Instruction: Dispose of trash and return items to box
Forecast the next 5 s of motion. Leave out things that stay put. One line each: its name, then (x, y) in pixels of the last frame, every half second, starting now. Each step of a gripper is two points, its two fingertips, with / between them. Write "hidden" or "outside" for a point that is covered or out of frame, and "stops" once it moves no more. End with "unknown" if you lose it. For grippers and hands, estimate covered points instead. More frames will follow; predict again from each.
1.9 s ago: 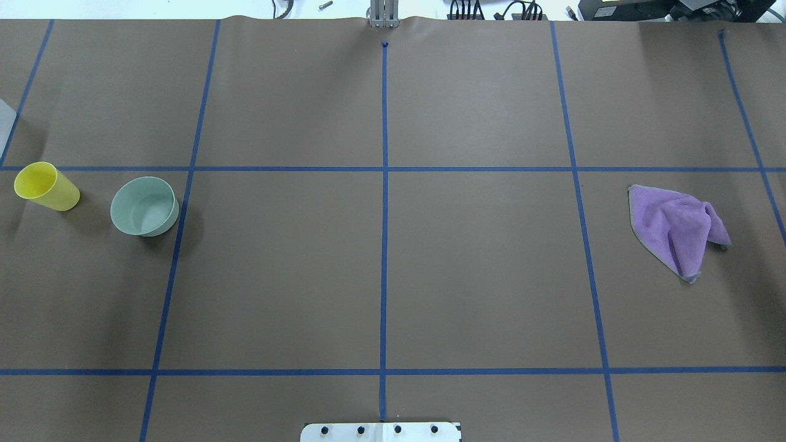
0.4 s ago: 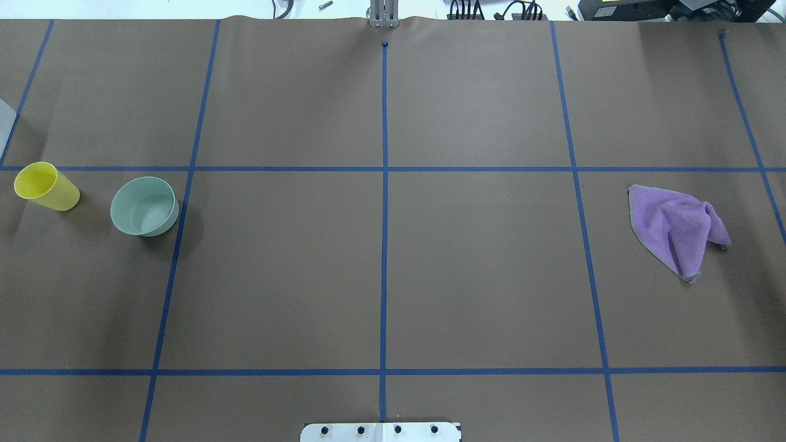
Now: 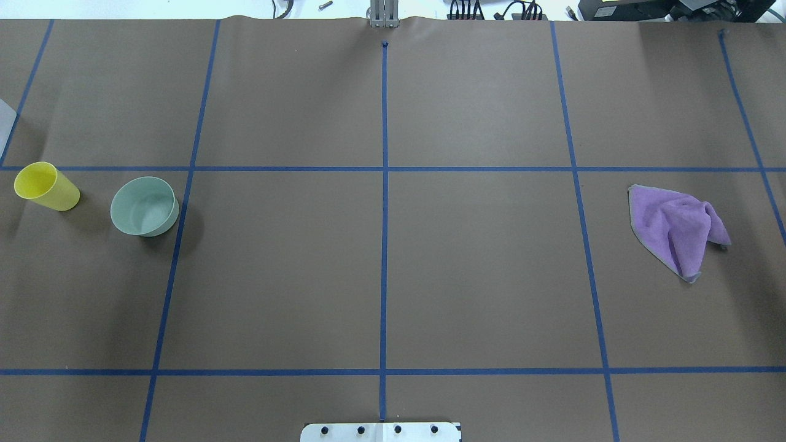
yellow plastic cup: (47, 187) (47, 187) (47, 187) (47, 187) (47, 187) (47, 187) (47, 187) (47, 187) (35, 181) (27, 177) hidden
robot's left gripper: outside outside outside outside outside outside/(1, 164) outside/(28, 181) (4, 194)/(36, 188) (27, 195)/(29, 195) outside outside

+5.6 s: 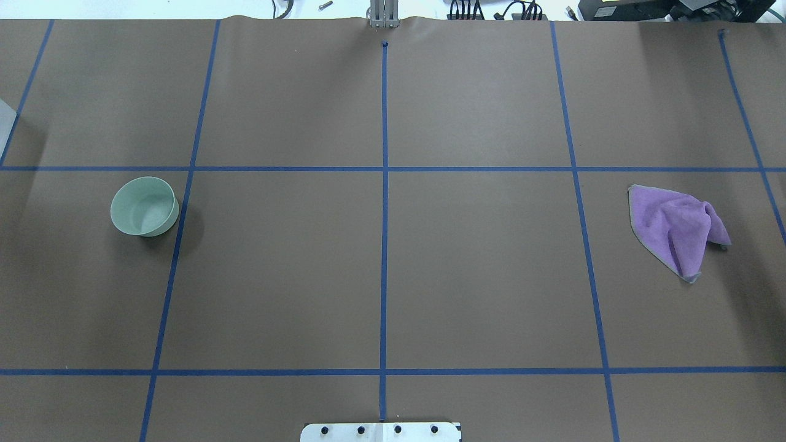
purple cloth: (678, 230) (678, 230) (678, 230) (678, 230) (678, 230) (678, 230) (678, 230) (676, 229) (671, 227) (672, 219) (703, 190)
robot's left gripper: outside outside outside outside outside outside/(8, 69) outside/(47, 79) (4, 106)/(54, 82) (26, 119)/(74, 97) (51, 134)/(98, 115) (44, 169)/(90, 153)
robot's right gripper: outside outside outside outside outside outside (722, 198)/(767, 193) (682, 229)/(723, 220) (674, 222)/(697, 216) (703, 194)/(704, 194) (737, 167)/(739, 167)

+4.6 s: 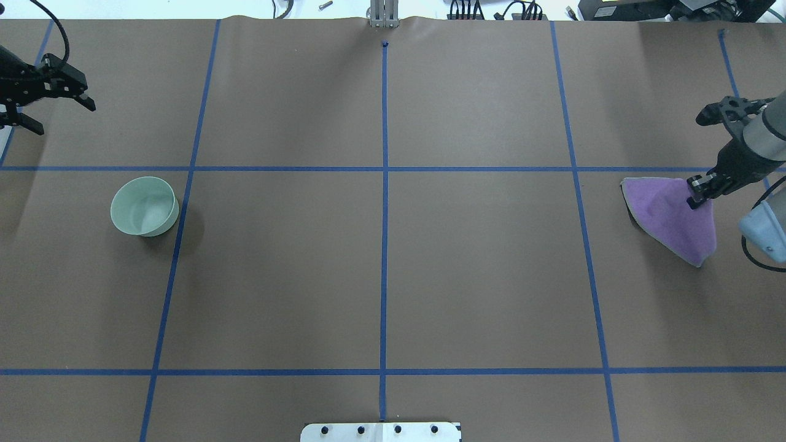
pale green bowl: (145, 206) (145, 206) (145, 206) (149, 206) (153, 198) (156, 186) (124, 145) (92, 106) hidden hidden hidden
purple cloth: (673, 217) (707, 185) (745, 155) (770, 134) hidden hidden hidden hidden hidden hidden hidden
robot's left gripper: (50, 137)/(98, 118) (47, 175)/(93, 160) (85, 210)/(129, 198) (108, 223)/(145, 211) (137, 220)/(139, 219) (135, 203)/(137, 203) (115, 164)/(116, 163) (53, 116)/(54, 116) outside outside outside
robot's right gripper: (707, 190)/(709, 190) (743, 163)/(745, 163) outside outside outside outside outside outside outside outside outside

